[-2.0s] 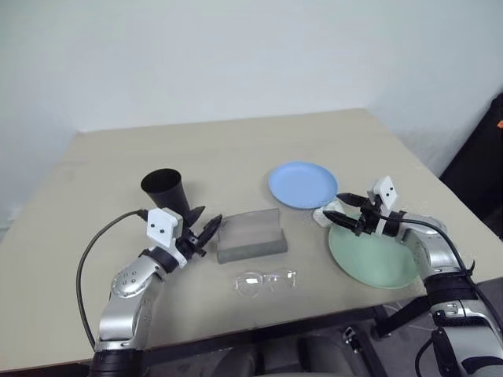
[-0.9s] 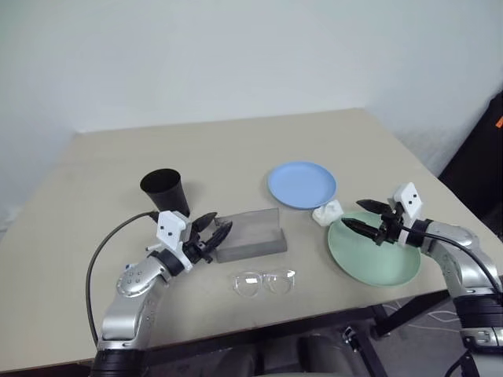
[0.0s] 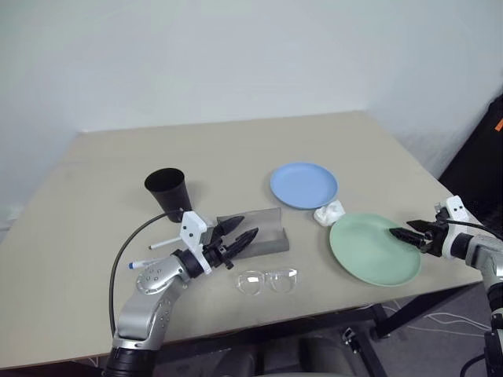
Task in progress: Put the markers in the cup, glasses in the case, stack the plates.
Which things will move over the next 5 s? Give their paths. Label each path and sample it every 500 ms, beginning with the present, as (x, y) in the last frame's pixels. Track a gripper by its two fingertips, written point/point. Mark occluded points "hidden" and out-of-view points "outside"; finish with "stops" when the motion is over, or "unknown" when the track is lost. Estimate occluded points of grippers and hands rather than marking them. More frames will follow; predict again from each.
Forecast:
green plate: (375, 250) (375, 250) (373, 251) (346, 235) (315, 174) (311, 185) (305, 184) stops
crumpled white tissue: (329, 214) (329, 214) (329, 214) hidden (329, 215) (329, 215) (327, 215) (326, 215) (324, 209) (318, 191) (312, 185)
right gripper: (406, 222)/(389, 229) (397, 226)/(391, 229) (395, 228)/(391, 229) (367, 205)/(362, 207) (347, 157)/(343, 159) (343, 157)/(336, 160) (340, 190)/(334, 198) (334, 209)/(327, 220) (328, 205)/(321, 214) (325, 187)/(319, 194) (321, 178)/(315, 186)

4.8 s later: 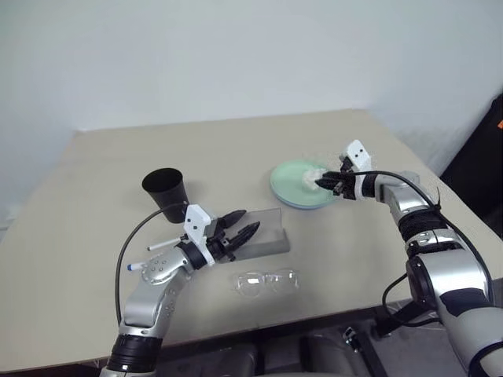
crumpled white tissue: (314, 179) (308, 194) stops
clear glasses: (266, 282) (266, 282) (266, 282) (265, 281) (267, 281) (270, 252) (265, 234) (254, 235) (252, 238) stops
left gripper: (246, 210)/(260, 221) (242, 214)/(254, 229) (261, 245)/(261, 264) (269, 266)/(266, 284) (271, 273)/(269, 281) (271, 244)/(270, 249) (265, 225)/(265, 231) (257, 227)/(258, 232) (259, 214)/(260, 228) (251, 191)/(252, 199) (248, 210)/(251, 214)
right gripper: (321, 175)/(315, 181) (319, 181)/(314, 193) (315, 202)/(311, 216) (311, 219)/(309, 235) (310, 225)/(309, 241) (318, 209)/(315, 223) (324, 198)/(319, 211) (324, 197)/(319, 211) (323, 197)/(318, 210) (322, 194)/(317, 208) (321, 189)/(315, 204)

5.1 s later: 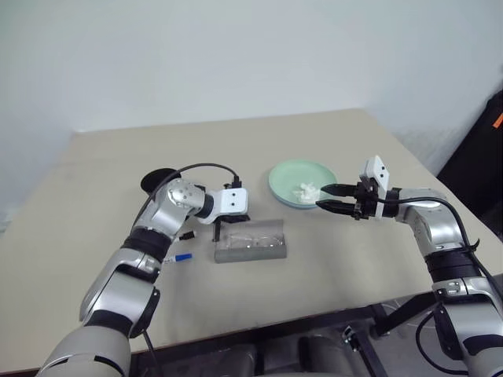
grey glasses case: (251, 241) (251, 249) (251, 249) (251, 249) (250, 249) stops
blue-capped marker: (160, 262) (160, 262) (160, 262) (160, 263) (165, 263) (175, 187) (156, 143) (146, 152) (154, 172) (159, 197) (159, 202)
left gripper: (248, 215)/(251, 219) (236, 238)/(237, 244) (203, 244)/(202, 255) (186, 253)/(185, 268) (179, 256)/(180, 268) (181, 176)/(185, 183) (155, 131)/(161, 134) (143, 139)/(149, 141) (147, 146)/(160, 150) (145, 143)/(168, 150) (152, 168)/(171, 179)
right gripper: (321, 188)/(315, 203) (320, 189)/(315, 204) (318, 191)/(314, 205) (315, 194)/(311, 208) (314, 196)/(309, 209) (313, 196)/(308, 209) (304, 185)/(300, 200) (299, 177)/(295, 192) stops

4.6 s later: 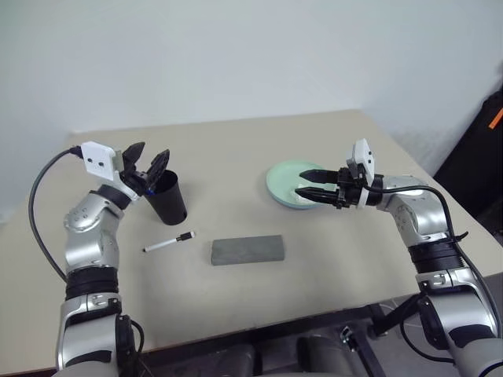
black-capped marker: (169, 243) (169, 243) (169, 243) (169, 243) (167, 247) (189, 230) (190, 163) (150, 139) hidden hidden hidden
left gripper: (145, 142)/(169, 149) (153, 175)/(171, 186) (162, 208)/(173, 223) (170, 234)/(175, 253) (171, 243)/(174, 247) (192, 225)/(194, 229) (190, 157)/(196, 162) (150, 134)/(155, 136) (141, 133)/(151, 135) (141, 138)/(159, 142) (141, 143)/(166, 149)

